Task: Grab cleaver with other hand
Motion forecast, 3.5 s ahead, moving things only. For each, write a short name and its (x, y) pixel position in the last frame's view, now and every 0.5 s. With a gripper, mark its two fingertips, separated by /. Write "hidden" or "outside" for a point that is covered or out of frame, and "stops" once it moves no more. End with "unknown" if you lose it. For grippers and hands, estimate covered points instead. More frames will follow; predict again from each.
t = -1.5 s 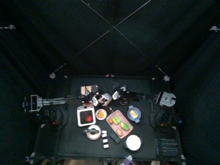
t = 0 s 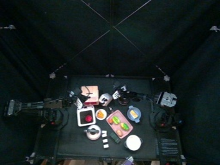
toy cleaver: (87, 106) (90, 110) (93, 115) (97, 119) stops
robot's left gripper: (86, 97)/(88, 101) (89, 105)/(90, 110) (88, 111)/(88, 116) (86, 115)/(85, 120) (86, 115)/(85, 120) (87, 113)/(85, 118) stops
robot's right gripper: (109, 93)/(113, 90) (110, 99)/(114, 96) (112, 113)/(116, 109) (106, 119)/(109, 113) (109, 117)/(113, 114) (103, 118)/(105, 113) (100, 120)/(102, 114) (99, 119)/(99, 118)

